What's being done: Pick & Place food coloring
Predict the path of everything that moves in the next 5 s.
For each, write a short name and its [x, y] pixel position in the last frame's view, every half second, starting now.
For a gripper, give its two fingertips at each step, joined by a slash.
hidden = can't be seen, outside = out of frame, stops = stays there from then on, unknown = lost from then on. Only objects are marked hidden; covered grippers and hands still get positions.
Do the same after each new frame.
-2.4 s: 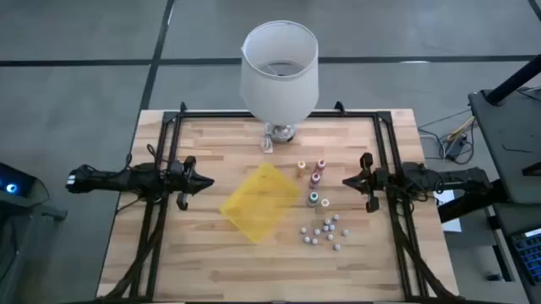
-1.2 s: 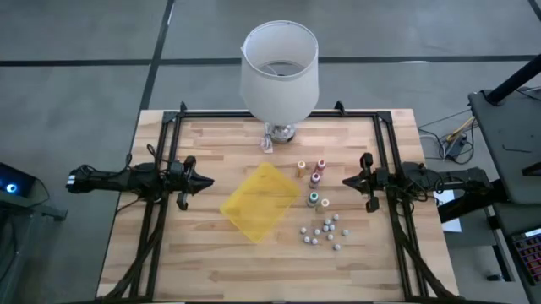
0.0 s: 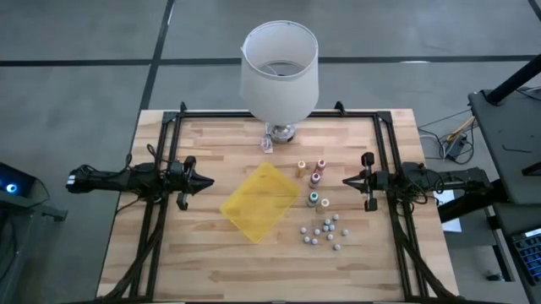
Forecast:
robot's left gripper: [213, 183]/[213, 183] [213, 183]/[213, 183] [205, 174]/[205, 174] [196, 164]/[196, 164] [205, 164]/[205, 164] [217, 163]/[217, 163] [227, 166]/[227, 166] [236, 171]/[236, 171] [241, 175]/[241, 175] [244, 178]/[244, 178] [244, 178]/[244, 178]
robot's right gripper: [342, 182]/[342, 182] [348, 175]/[348, 175] [359, 166]/[359, 166] [369, 156]/[369, 156] [361, 154]/[361, 154] [350, 154]/[350, 154] [338, 157]/[338, 157] [331, 160]/[331, 160] [327, 163]/[327, 163] [326, 165]/[326, 165] [331, 166]/[333, 162]

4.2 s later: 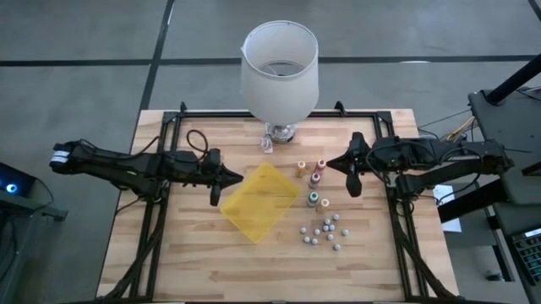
robot's right gripper: [326, 165]/[326, 165] [330, 164]/[330, 164] [330, 166]/[333, 160] [329, 167]/[333, 157] [327, 166]/[330, 157] [334, 171]/[337, 162] [330, 179]/[332, 170] [327, 175]/[330, 167] [324, 176]/[327, 168] [317, 174]/[320, 166] [313, 174]/[316, 166]

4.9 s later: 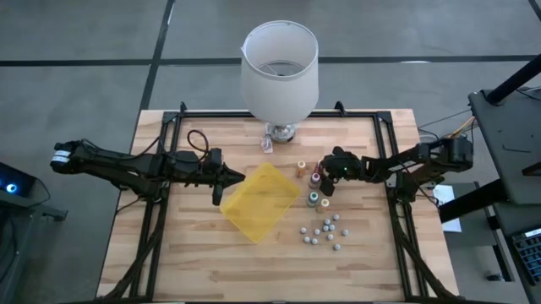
red food coloring bottle: [320, 167] [319, 167] [319, 166] [325, 152] [322, 147] [303, 160] [288, 167] stops
robot's left gripper: [244, 176]/[244, 176] [244, 176]/[244, 176] [244, 176]/[244, 176] [246, 162]/[246, 162] [256, 156]/[257, 159] [271, 151]/[272, 160] [281, 154]/[283, 164] [282, 155]/[283, 165] [283, 152]/[285, 161] [290, 154]/[292, 163] [289, 156]/[291, 164]
robot's right gripper: [313, 174]/[316, 166] [314, 175]/[316, 168] [313, 171]/[315, 166] [317, 158]/[318, 153] [312, 156]/[312, 150] [289, 175]/[289, 169] [278, 179]/[278, 172] stops

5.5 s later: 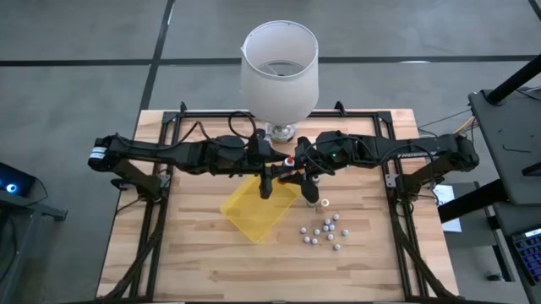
red food coloring bottle: [286, 170] [277, 171] [265, 182] [253, 194] [241, 206] [239, 205] [236, 204] [234, 203] [234, 199] [237, 202] [240, 205]
robot's left gripper: [289, 158]/[290, 164] [280, 159]/[281, 165] [262, 184]/[262, 189] [256, 203]/[255, 208] [249, 197]/[248, 202] [242, 190]/[241, 195] [239, 191]/[239, 196] [239, 195]/[239, 201] [237, 191]/[237, 196] [241, 198]/[241, 203] [246, 199]/[246, 204]
robot's right gripper: [280, 180]/[280, 172] [296, 179]/[295, 166] [304, 177]/[304, 166] [301, 179]/[301, 168] [298, 179]/[299, 169] [294, 180]/[295, 171] [291, 182]/[293, 173] [291, 179]/[293, 171] [291, 178]/[293, 170] stops

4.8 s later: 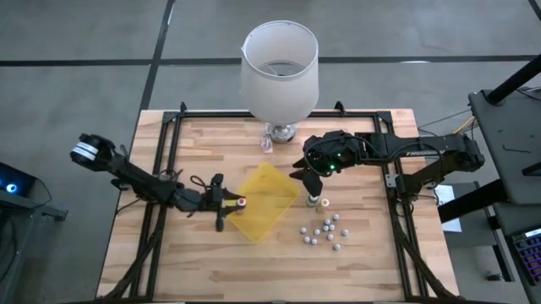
robot's left gripper: [245, 200]/[245, 205] [246, 199]/[247, 203] [246, 200]/[247, 205] [246, 200]/[247, 206] [246, 201]/[247, 207] [246, 201]/[247, 207] [246, 201]/[246, 207] [245, 199]/[246, 209] [247, 199]/[248, 209] [244, 195]/[245, 205] [242, 188]/[243, 199]

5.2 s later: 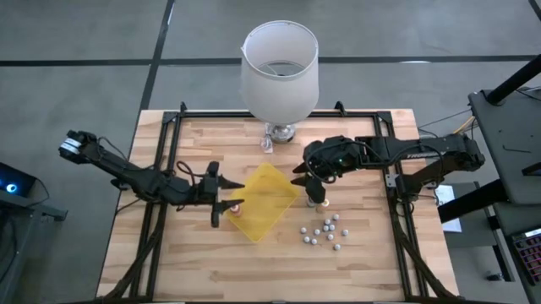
robot's left gripper: [243, 186]/[244, 197] [244, 185]/[244, 190] [243, 184]/[243, 184] stops
robot's right gripper: [291, 182]/[293, 173] [298, 192]/[299, 183] [309, 201]/[310, 192] [320, 200]/[321, 192] [329, 197]/[330, 187] [327, 200]/[327, 187] [325, 208]/[325, 195] [325, 210]/[325, 198] [323, 209]/[324, 199] [324, 206]/[324, 201] [328, 204]/[328, 199]

